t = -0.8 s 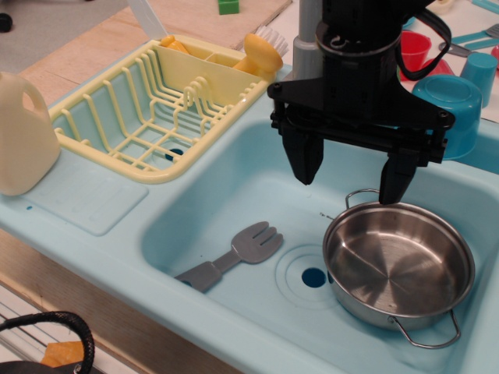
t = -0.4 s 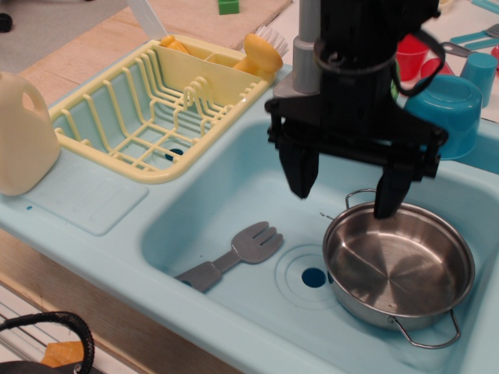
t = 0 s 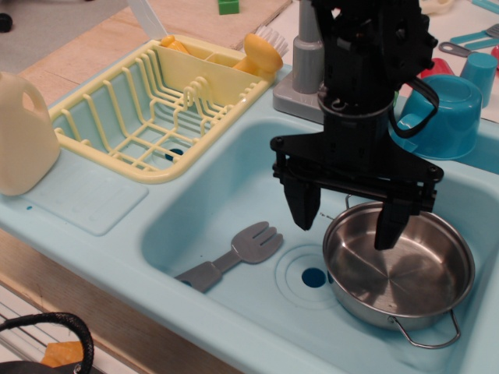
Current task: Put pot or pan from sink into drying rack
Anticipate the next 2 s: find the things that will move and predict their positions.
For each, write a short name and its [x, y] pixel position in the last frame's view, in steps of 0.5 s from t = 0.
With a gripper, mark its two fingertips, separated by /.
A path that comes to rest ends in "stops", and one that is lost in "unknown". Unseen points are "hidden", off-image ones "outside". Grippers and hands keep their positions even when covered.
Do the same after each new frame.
steel pot with handles: [398, 265] [401, 268] [403, 270] [365, 255] [308, 223]
black robot gripper: [306, 228]/[383, 249] [314, 245]/[360, 258] [322, 263]/[338, 267] [284, 251]/[301, 254] [227, 224]/[244, 226]

